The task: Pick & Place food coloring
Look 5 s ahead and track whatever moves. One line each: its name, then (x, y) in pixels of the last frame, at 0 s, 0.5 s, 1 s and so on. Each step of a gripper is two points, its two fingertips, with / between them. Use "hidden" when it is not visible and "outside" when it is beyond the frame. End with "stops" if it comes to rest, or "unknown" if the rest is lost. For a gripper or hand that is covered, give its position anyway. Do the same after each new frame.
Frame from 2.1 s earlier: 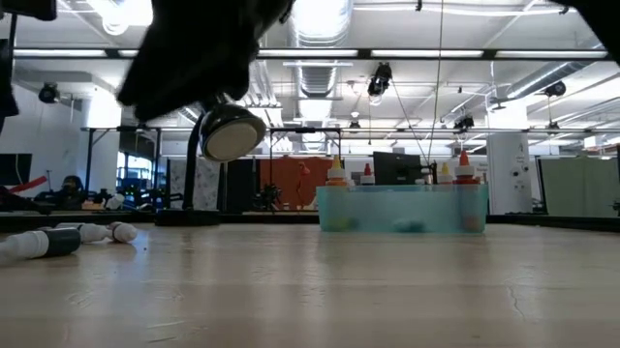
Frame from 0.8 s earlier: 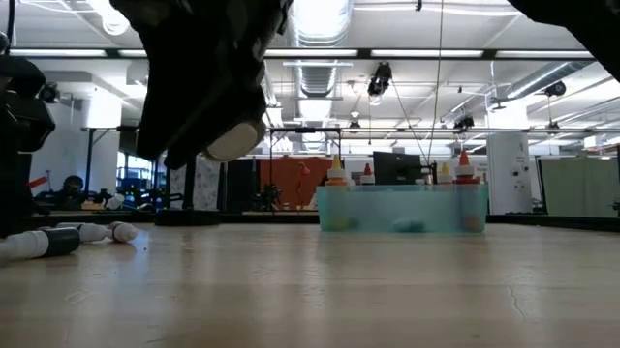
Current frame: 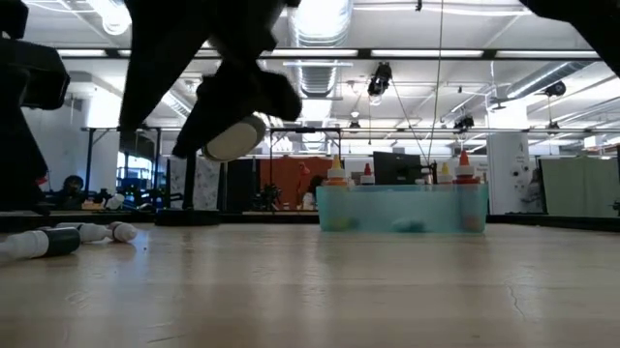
green food coloring bottle with white cap: (40, 245) (40, 245) (44, 244) (44, 244) (44, 244) (44, 244) (46, 244) (48, 244) (86, 226) (228, 149) (339, 120)
robot's left gripper: (26, 195)/(31, 179) (1, 219)/(9, 207) (7, 186)/(24, 176) (17, 182)/(35, 174) (21, 183)/(38, 176) (44, 200)/(60, 196) (48, 242)/(64, 240) (58, 244)/(73, 243) (70, 251)/(77, 251) (261, 153)/(266, 150) (353, 121)/(357, 119)
robot's right gripper: (134, 122)/(178, 150) (302, 115)/(340, 126) (353, 115)/(377, 117) (350, 171)/(367, 165) (353, 121)/(375, 135) (430, 135)/(454, 152) (438, 153)/(461, 167) (438, 152)/(460, 166) (442, 139)/(464, 155) (443, 22)/(456, 42) (514, 45)/(527, 53)

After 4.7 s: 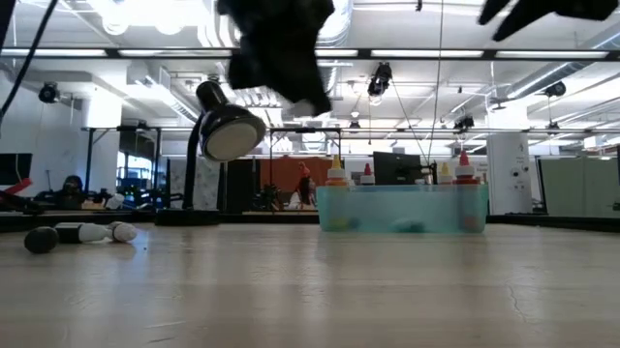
green food coloring bottle with white cap: (306, 106) (361, 128) (391, 164) (393, 187) (398, 206) (409, 224) stops
robot's left gripper: (318, 115)/(323, 112) (367, 131)/(372, 128) (400, 171)/(405, 170) (395, 191)/(400, 191) (398, 191)/(406, 192) (399, 173)/(411, 173) (347, 137)/(356, 137) (272, 145)/(278, 145) (219, 138)/(227, 133) (193, 155)/(200, 151) (140, 183)/(149, 177)
robot's right gripper: (481, 24)/(493, 38) (512, 49)/(524, 56) (510, 61)/(521, 66) (512, 67)/(523, 73) (512, 69)/(524, 74) (513, 71)/(525, 76) (506, 72)/(518, 77) (465, 86)/(476, 92) (450, 91)/(456, 94) (440, 76)/(447, 79) (438, 91)/(445, 93)

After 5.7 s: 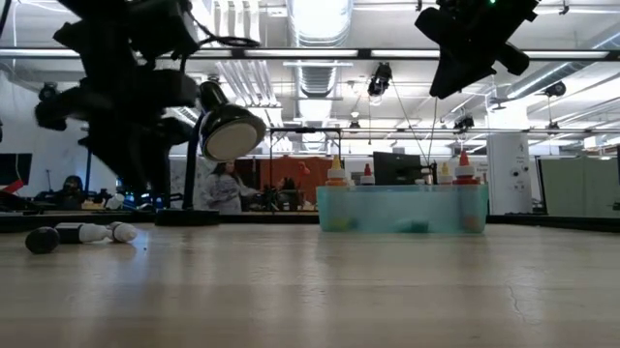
dark food coloring bottle with white cap: (120, 232) (127, 232) (140, 231) (143, 232) (165, 220) (254, 159) (333, 160) (397, 183) (396, 208) hidden hidden
robot's left gripper: (162, 194)/(146, 196) (132, 221)/(107, 223) (137, 240)/(118, 243) (156, 235)/(141, 236) (156, 241)/(148, 242) (261, 163)/(259, 163) (367, 129)/(369, 128) (397, 191)/(400, 192) (395, 212)/(400, 213) (399, 150)/(409, 151) (285, 122)/(281, 118)
robot's right gripper: (432, 96)/(438, 97) (432, 97)/(438, 99) (433, 98)/(439, 100) (433, 99)/(439, 101) (434, 100)/(440, 102) (417, 64)/(423, 67) (425, 47)/(431, 50) (452, 49)/(458, 52) (455, 56)/(461, 59) stops

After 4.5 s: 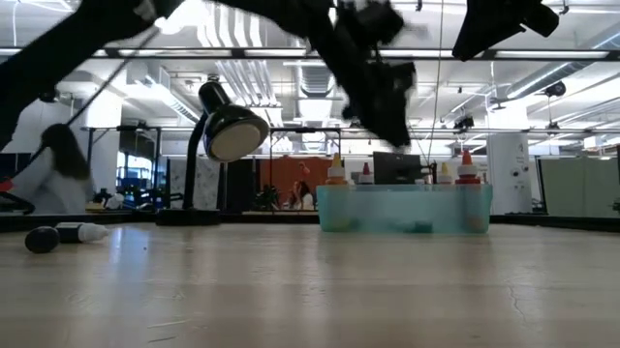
black food coloring bottle with white cap: (81, 233) (81, 233) (81, 233) (81, 233) (86, 233) (149, 197) (263, 149) (343, 159) (405, 175) hidden hidden
robot's left gripper: (399, 150)/(409, 151) (285, 122)/(281, 118) (117, 168)/(88, 164) (104, 217)/(82, 221) (95, 247)/(77, 252) (140, 225)/(136, 227) (290, 107)/(290, 106) (391, 110)/(393, 109) (404, 185)/(407, 185) (394, 214)/(399, 216) (404, 156)/(411, 156)
robot's right gripper: (454, 57)/(460, 59) (454, 59)/(459, 61) (456, 71)/(462, 72) (453, 70)/(458, 71) (452, 69)/(458, 71) (452, 69)/(458, 71) (451, 69)/(457, 71) (452, 70)/(458, 72) (456, 67)/(462, 70) stops

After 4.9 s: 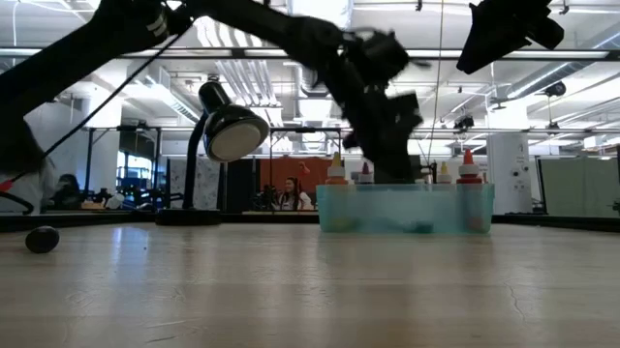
dark food coloring bottle with red tip: (42, 240) (42, 240) (42, 240) (42, 240) (50, 239) (91, 227) (221, 163) (349, 86) hidden hidden hidden
robot's left gripper: (402, 179)/(409, 179) (353, 107)/(352, 104) (198, 151)/(183, 147) (56, 205)/(19, 204) (62, 243)/(25, 246) (64, 253)/(51, 255) (235, 161)/(233, 161) (373, 108)/(375, 108) (394, 188)/(395, 188) (395, 199)/(400, 200) (394, 105)/(399, 102)
robot's right gripper: (459, 70)/(464, 72) (460, 72)/(465, 74) (462, 79)/(467, 80) (461, 83)/(465, 84) (461, 84)/(465, 85) (460, 83)/(465, 85) (455, 69)/(460, 71) (454, 56)/(459, 58) (457, 54)/(462, 57) stops

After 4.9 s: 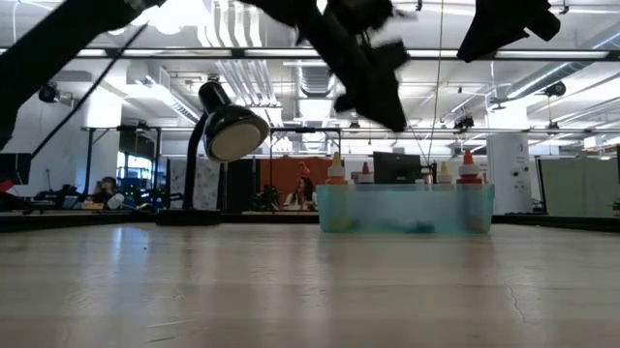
robot's left gripper: (399, 135)/(404, 133) (358, 59)/(361, 53) (247, 78)/(250, 70) (215, 35)/(214, 24) (183, 63)/(182, 52) (158, 51)/(151, 38) (145, 47)/(135, 35) (136, 51)/(126, 39) (108, 46)/(94, 31) stops
robot's right gripper: (459, 58)/(464, 61) (466, 67)/(470, 70) (483, 69)/(486, 74) (484, 12)/(484, 21) outside outside (508, 12)/(502, 21) (506, 17)/(500, 26) (501, 39)/(496, 47) (494, 74)/(490, 80) (478, 90)/(477, 95)

